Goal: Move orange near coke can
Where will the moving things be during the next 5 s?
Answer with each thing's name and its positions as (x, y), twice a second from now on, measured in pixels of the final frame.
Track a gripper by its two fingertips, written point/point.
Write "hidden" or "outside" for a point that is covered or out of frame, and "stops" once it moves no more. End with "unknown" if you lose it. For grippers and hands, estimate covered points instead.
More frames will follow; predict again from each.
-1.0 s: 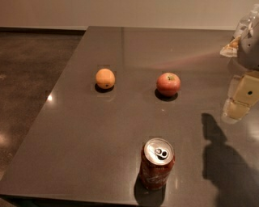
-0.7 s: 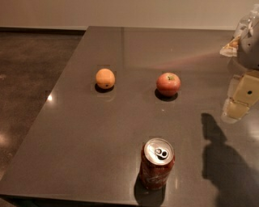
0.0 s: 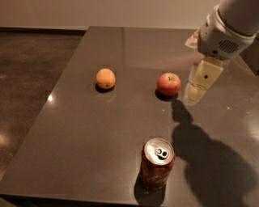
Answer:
orange: (105, 79) (105, 79) (105, 79) (105, 79) (105, 79) (105, 79) (105, 79) (106, 77) (108, 74) (118, 75) (129, 79)
robot gripper: (188, 103)/(187, 44) (163, 96)/(165, 45) (142, 92)/(149, 46) (119, 93)/(128, 51) (107, 94)/(116, 56) (101, 94)/(109, 61) (101, 91)/(108, 68) (103, 86)/(108, 67) (106, 84)/(109, 65) (118, 85)/(117, 64) (131, 90)/(124, 69)

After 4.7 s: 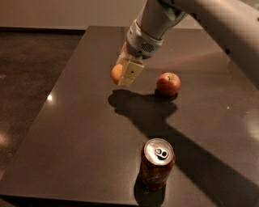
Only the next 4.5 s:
orange: (121, 75) (132, 81) (140, 91) (145, 102) (151, 113) (155, 121) (156, 127) (158, 133) (157, 136) (156, 137)
robot gripper: (122, 85)/(119, 64) (135, 92)/(126, 71) (145, 103)/(131, 81) (153, 115)/(134, 92) (161, 127)/(137, 102) (166, 135)/(139, 113) (169, 141)/(140, 120) (172, 147)/(141, 127) (172, 150)/(140, 130) (170, 151)/(139, 132)

